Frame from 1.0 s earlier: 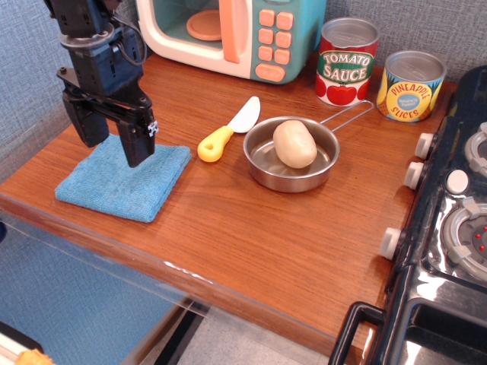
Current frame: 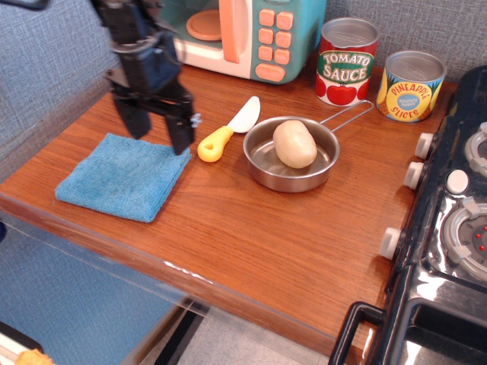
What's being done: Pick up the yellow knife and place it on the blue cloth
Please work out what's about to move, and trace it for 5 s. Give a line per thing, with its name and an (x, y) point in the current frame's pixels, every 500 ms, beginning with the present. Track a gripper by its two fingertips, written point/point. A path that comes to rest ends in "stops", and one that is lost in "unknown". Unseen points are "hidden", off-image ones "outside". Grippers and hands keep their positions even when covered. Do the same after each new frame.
yellow-handled toy knife: (230, 129) (230, 129) (230, 129) (230, 129) (232, 131) (231, 115) (230, 99) (150, 131) (119, 151) (128, 174) (129, 179)
black robot gripper: (139, 136)/(180, 152) (171, 126)/(211, 141) (200, 126)/(240, 141) (205, 134)/(243, 148) (215, 138)/(234, 147) (214, 124)/(233, 131) (212, 109)/(232, 116) (130, 142)/(150, 149) (98, 161)/(119, 169) (92, 153)/(132, 168) (106, 143)/(148, 162)

